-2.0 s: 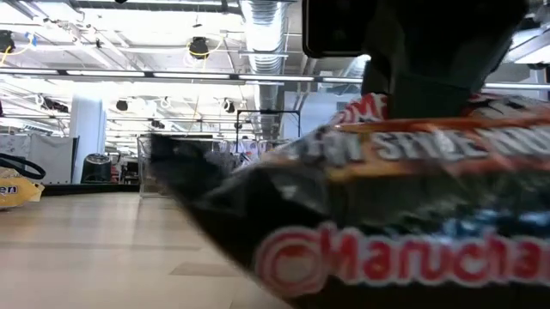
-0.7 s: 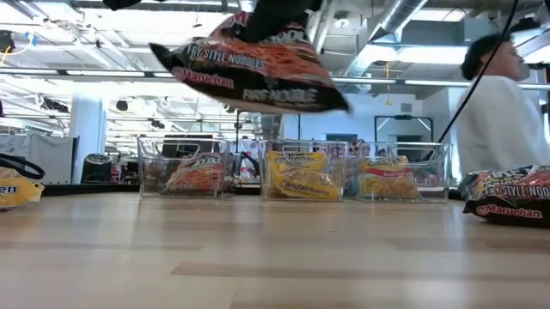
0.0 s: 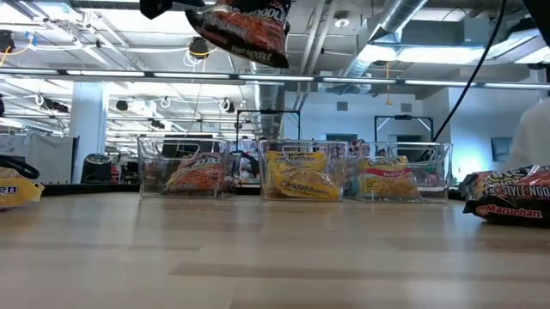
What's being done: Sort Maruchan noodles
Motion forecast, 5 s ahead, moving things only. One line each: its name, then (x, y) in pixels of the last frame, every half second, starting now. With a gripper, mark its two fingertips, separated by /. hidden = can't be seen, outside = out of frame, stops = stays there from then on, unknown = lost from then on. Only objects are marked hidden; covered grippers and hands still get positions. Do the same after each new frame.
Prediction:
black and orange noodle packet: (243, 27) (246, 18) (246, 9) (241, 4) (240, 1) (242, 2) (235, 3) (198, 3) (196, 49) (194, 94) (194, 132)
robot's left gripper: (204, 3)/outside (216, 9)/outside outside outside (233, 0)/outside outside outside outside (186, 45)/(187, 42) (183, 99)/(184, 97) (185, 129)/(187, 128)
robot's right gripper: (244, 11)/(244, 11) outside outside outside outside outside outside outside outside outside outside

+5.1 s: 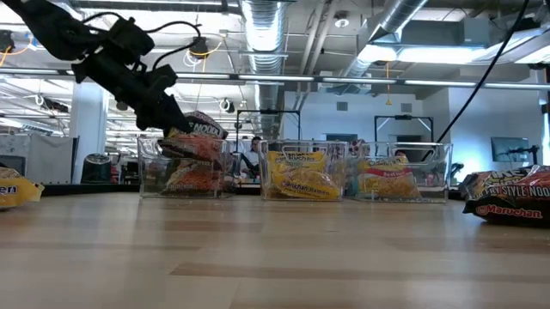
black and orange noodle packet: (194, 137) (196, 157) (194, 164) (194, 166) (193, 167) (191, 168) (187, 169) stops
robot's left gripper: (189, 131)/(190, 130) (193, 148)/(195, 147) (191, 157)/(192, 156) (186, 160)/(192, 157) (181, 157)/(187, 153) (191, 128)/(198, 123) (200, 90)/(204, 78) (191, 41)/(194, 24) (180, 9)/outside outside outside

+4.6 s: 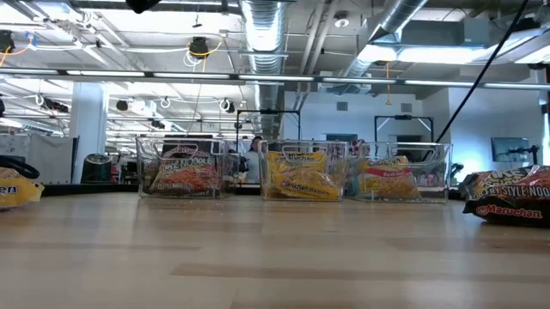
robot's right gripper: outside outside outside outside outside outside outside outside outside outside (449, 72)/(449, 72)

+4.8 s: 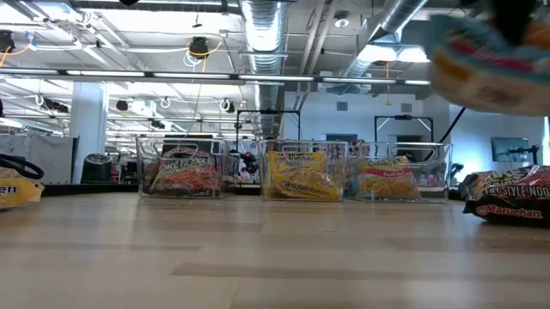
light blue noodle packet: (507, 67) (460, 87) (413, 107) (376, 126) (383, 143) (389, 160) (389, 165) (391, 171) (393, 175) stops
robot's left gripper: outside outside outside (185, 14)/outside (187, 23)/(188, 6) (187, 24)/(188, 7) (187, 24)/(188, 7) (187, 25)/(189, 9) (187, 25)/(189, 9) (187, 25)/(189, 9) (180, 31)/(183, 15)
robot's right gripper: (519, 47)/(519, 47) (396, 93)/(396, 93) (372, 108)/(372, 108) (379, 115)/(379, 115) (393, 133)/(393, 133) (393, 149)/(393, 149) (392, 157)/(391, 155) (393, 163)/(392, 159) (405, 160)/(402, 156) (404, 156)/(403, 155) (372, 117)/(375, 118)

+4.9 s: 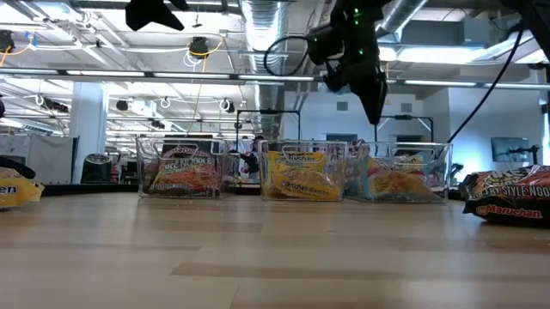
yellow ramen packet: (3, 188) (3, 188) (3, 188) (3, 188) (3, 188) (3, 188) (3, 188) (3, 188) (7, 187) (27, 171) (52, 152)
robot's left gripper: (184, 28)/(187, 11) (143, 43)/(145, 22) (72, 45)/(74, 23) (18, 69)/(16, 50) outside outside outside outside outside outside (56, 134)/(56, 134)
robot's right gripper: (376, 124)/(379, 124) (361, 102)/(363, 104) (359, 98)/(361, 101) (357, 91)/(360, 94) (361, 77)/(365, 82) (364, 66)/(366, 73) (361, 65)/(364, 72) (357, 64)/(360, 72) (349, 63)/(353, 71) (348, 63)/(354, 71) (346, 68)/(351, 74)

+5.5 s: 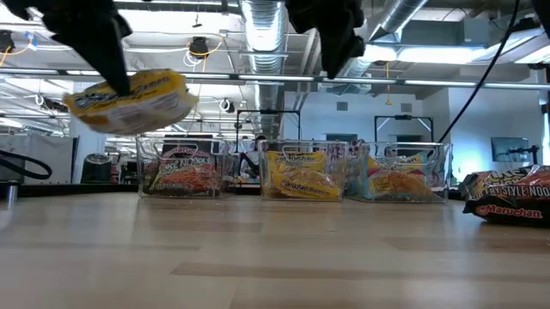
yellow ramen packet: (132, 102) (180, 84) (209, 74) (221, 66) (234, 58) (242, 55) (252, 65) (268, 80) (284, 99) (301, 119) (297, 142)
robot's left gripper: (130, 90)/(130, 90) (176, 76)/(176, 76) (203, 67)/(203, 67) (225, 57)/(225, 57) (234, 48)/(234, 49) (237, 47)/(236, 50) (244, 58)/(242, 60) (242, 46)/(243, 44) (234, 20)/(237, 19) (229, 27)/(233, 27) (225, 32)/(229, 32)
robot's right gripper: (328, 72)/(333, 80) (289, 61)/(295, 74) (271, 49)/(279, 71) (266, 40)/(277, 65) (262, 32)/(273, 58) (263, 39)/(268, 48) (264, 41)/(267, 47) (277, 58)/(278, 60) (294, 77)/(295, 78) (309, 100)/(309, 101) (307, 120)/(307, 121)

